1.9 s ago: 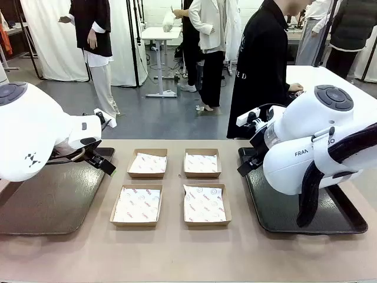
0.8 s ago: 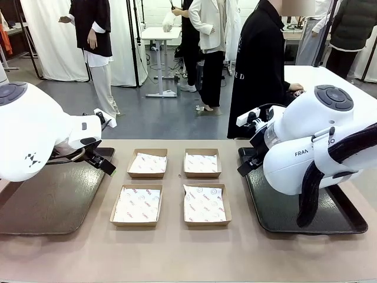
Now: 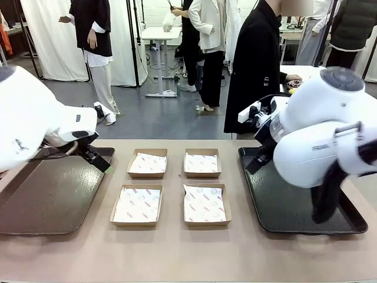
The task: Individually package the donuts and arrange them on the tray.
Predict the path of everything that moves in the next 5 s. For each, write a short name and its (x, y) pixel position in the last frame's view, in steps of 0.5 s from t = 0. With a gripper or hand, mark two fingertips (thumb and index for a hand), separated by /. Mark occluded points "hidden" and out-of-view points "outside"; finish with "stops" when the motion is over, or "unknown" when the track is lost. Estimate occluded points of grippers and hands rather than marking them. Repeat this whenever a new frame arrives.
chocolate sprinkle donut: hidden (297, 97) (280, 99) (243, 98) (207, 100) (186, 105) (176, 112) (162, 120) (153, 126) (152, 126) (155, 120)
yellow frosted donut: (295, 92) (282, 91) (263, 91) (231, 89) (203, 91) (190, 95) (183, 101) (167, 106) (156, 111) (155, 112) (158, 108)
red frosted donut: hidden (312, 90) (296, 93) (263, 95) (231, 99) (215, 107) (207, 116) (196, 121) (190, 126) (189, 125) (191, 120)
purple frosted donut: (295, 84) (292, 85) (278, 87) (249, 88) (225, 91) (214, 97) (210, 104) (196, 108) (187, 111) (186, 111) (188, 108)
small black serving tray: (303, 92) (296, 95) (280, 96) (247, 96) (217, 99) (201, 105) (193, 113) (180, 119) (171, 124) (170, 124) (173, 119)
hand on the left: outside (283, 99)/(279, 104) (258, 97)/(254, 102) (219, 94)/(214, 98) (186, 94)/(181, 97) (167, 97)/(163, 100) (157, 103)/(153, 106) (140, 110)/(135, 113) (128, 117)/(123, 120) (126, 118)/(121, 121) (130, 113)/(126, 116)
hand on the right: (295, 80)/(302, 80) (301, 83)/(306, 83) (291, 87)/(297, 87) (266, 89)/(273, 92) (243, 95)/(250, 98) (233, 103)/(240, 107) (230, 111)/(237, 116) (219, 115)/(227, 119) (212, 119)/(220, 121) (211, 118)/(219, 121) (212, 114)/(220, 118)
robot's left gripper: (108, 172)/(91, 157) (53, 180)/(46, 161) (54, 180)/(46, 161) (58, 184)/(50, 172) (47, 152)/(52, 168) outside/(11, 171) outside stops
robot's right gripper: (269, 155)/(251, 172) (332, 156)/(317, 180) (344, 154)/(329, 180) (331, 168)/(317, 182) (332, 180)/(333, 166) (367, 191)/(371, 167) outside outside stops

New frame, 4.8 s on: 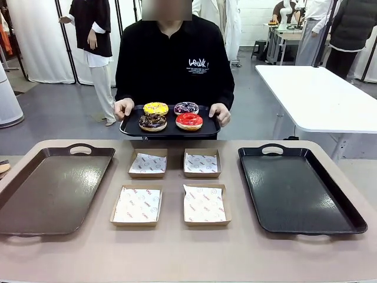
chocolate sprinkle donut: (153, 122) (159, 118) (166, 113) (167, 111) stops
yellow frosted donut: (156, 109) (162, 105) (168, 101) (170, 100) stops
red frosted donut: (189, 121) (194, 117) (199, 113) (200, 111) stops
purple frosted donut: (186, 109) (191, 105) (196, 101) (198, 100) stops
small black serving tray: (170, 121) (176, 116) (182, 112) (183, 110) stops
hand on the left: (127, 114)/(123, 117) (135, 110)/(130, 113) (142, 106)/(138, 108) (144, 104)/(140, 107) stops
hand on the right: (210, 116)/(219, 119) (215, 112)/(222, 116) (220, 108)/(226, 112) (222, 107)/(228, 111) (223, 107)/(229, 111) (226, 107)/(230, 112) (228, 108)/(231, 112) (229, 108)/(231, 113) (227, 108)/(230, 113) stops
robot's left gripper: outside outside (6, 121)/(4, 143) (88, 152)/(65, 156) (118, 187)/(92, 183) (122, 204)/(95, 200) (121, 202)/(94, 198) (121, 201)/(94, 198) (129, 199)/(100, 199) (132, 204)/(107, 205) (131, 205)/(112, 205)

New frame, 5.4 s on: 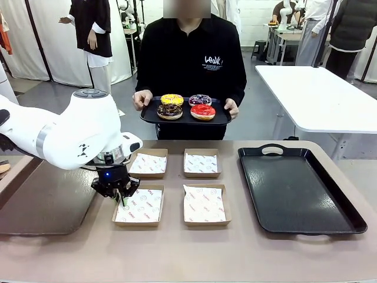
paper-lined cardboard box: (139, 206) (140, 206) (140, 187) (140, 151) (147, 136) (149, 133) (148, 133) (148, 134) (148, 135) (140, 133) (131, 130)
chocolate sprinkle donut: (170, 111) (168, 112) (167, 111) (169, 110) (170, 110) (172, 107) (165, 106) (152, 131) (151, 135) (144, 133) (136, 132)
hand on the left: (146, 105)/(142, 107) (145, 105)/(141, 107) (144, 104)/(140, 107) (153, 103)/(150, 107) (176, 105)/(175, 110) (181, 101)/(184, 107) (176, 100)/(178, 105) (169, 122)/(169, 130) (171, 116)/(161, 123) (160, 113)/(153, 119) (150, 109)/(145, 115)
robot's left gripper: (123, 204)/(121, 204) (122, 204)/(122, 204) (120, 183)/(120, 183) (122, 135)/(121, 135) (130, 129)/(130, 129) (130, 127)/(130, 127) stops

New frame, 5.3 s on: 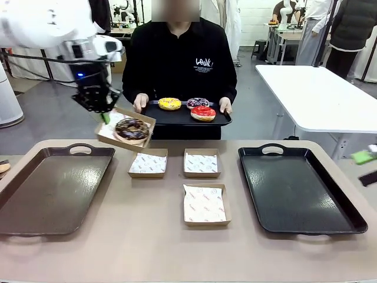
paper-lined cardboard box: (125, 129) (94, 145) (67, 159) (68, 158) (67, 158) (67, 166) (68, 177) (66, 183) (63, 187) (60, 191) (59, 198)
chocolate sprinkle donut: (132, 131) (101, 147) (75, 160) (76, 161) (74, 160) (74, 168) (76, 179) (74, 186) (71, 189) (68, 193) (67, 199)
yellow frosted donut: (170, 104) (171, 102) (173, 101) (176, 100) stops
red frosted donut: (203, 114) (205, 112) (207, 110) (209, 110) stops
purple frosted donut: (198, 104) (199, 102) (201, 101) (204, 100) stops
small black serving tray: (186, 113) (187, 111) (190, 110) (192, 110) stops
hand on the left: (143, 107)/(140, 112) (144, 105)/(141, 110) (147, 103)/(144, 109) (150, 103)/(147, 108) stops
hand on the right: (221, 111)/(228, 113) (223, 110)/(229, 111) (226, 108)/(231, 110) (228, 108)/(234, 109) stops
robot's left gripper: (107, 124)/(107, 124) (62, 138)/(61, 138) (47, 154)/(47, 154) (51, 153)/(51, 153) (49, 153)/(49, 153) (45, 163)/(45, 163) (46, 175)/(46, 175) (50, 180)/(49, 180) (44, 183)/(43, 183) (40, 187)/(40, 187) (41, 195)/(40, 195)
robot's right gripper: (364, 182)/(357, 161) (298, 180)/(274, 173) (271, 189)/(242, 187) (272, 186)/(244, 184) (263, 187)/(233, 188) (256, 196)/(225, 196) (248, 207)/(218, 205) (241, 212)/(212, 211) (237, 212)/(208, 211) stops

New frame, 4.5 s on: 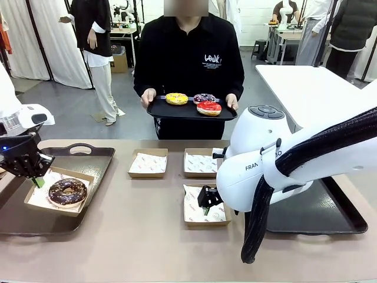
paper-lined cardboard box: (60, 191) (59, 198) (58, 205) stops
paper-lined cardboard box: (207, 205) (206, 205) (206, 205) (202, 205) (200, 202) (207, 155) (216, 117) (221, 110) stops
chocolate sprinkle donut: (68, 193) (67, 199) (65, 205) stops
yellow frosted donut: (177, 98) (177, 98) (177, 98) (178, 98) (178, 98) (178, 98) (177, 99) (176, 99) (180, 94) (186, 85) (202, 84)
hand on the left: (150, 101)/(147, 106) (151, 101)/(148, 106) (151, 100)/(148, 106) (151, 100)/(149, 105) (152, 100)/(149, 105) (153, 100)/(150, 106) (151, 100)/(147, 107) (167, 90)/(165, 99) (182, 82)/(185, 88) (187, 78)/(195, 80) (202, 80)/(214, 79)
robot's left gripper: (40, 187)/(40, 187) (41, 195)/(40, 195) (42, 196)/(33, 197) (47, 193)/(22, 194) (51, 187)/(20, 190) (40, 152)/(22, 171) outside outside outside stops
robot's right gripper: (236, 213)/(207, 212) (235, 212)/(207, 212) (231, 213)/(210, 213) (223, 212)/(218, 212) (223, 210)/(223, 210) (234, 163)/(234, 163) (244, 116)/(243, 116) stops

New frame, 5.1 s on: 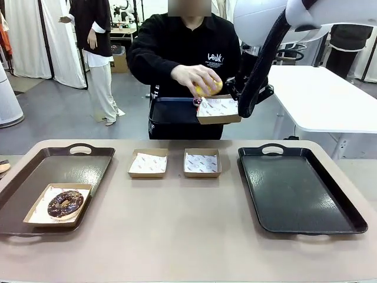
paper-lined cardboard box: (220, 109) (220, 110) (220, 110) (220, 110) (221, 110) (257, 127) (302, 148) (302, 163) (297, 166) (296, 168) (295, 169)
yellow frosted donut: (209, 87) (218, 103) (222, 110) (222, 110) (223, 109) (256, 126) (296, 148) (296, 163) (291, 167) (290, 169) (289, 170)
red frosted donut: (209, 111) (208, 112) (205, 113) (200, 116) (197, 117) (201, 115) (205, 112) (210, 110) stops
purple frosted donut: (204, 101) (203, 102) (200, 104) (196, 106) (193, 107) (196, 105) (201, 103) (206, 101) stops
small black serving tray: (193, 111) (192, 112) (188, 113) (183, 116) (179, 117) (183, 115) (188, 112) (194, 110) stops
hand on the left: (208, 83)/(221, 81) (210, 88)/(223, 87) (159, 99)/(155, 107) (141, 108)/(135, 114) (138, 110)/(134, 114) (142, 108)/(138, 112) (147, 105)/(143, 110) (153, 103)/(149, 108) stops
robot's left gripper: outside outside outside outside outside (43, 129)/(33, 157) (114, 121)/(92, 137) (123, 137)/(97, 142) (130, 143)/(105, 145) (127, 141)/(102, 144) (131, 138)/(106, 140)
robot's right gripper: (243, 114)/(243, 114) (243, 114)/(243, 114) (243, 114)/(243, 114) (243, 114)/(243, 114) (243, 114)/(243, 114) (303, 112)/(303, 112) (342, 149)/(342, 149) (326, 167)/(326, 167) (321, 171)/(320, 171) (321, 171)/(320, 171) (318, 179)/(318, 179)

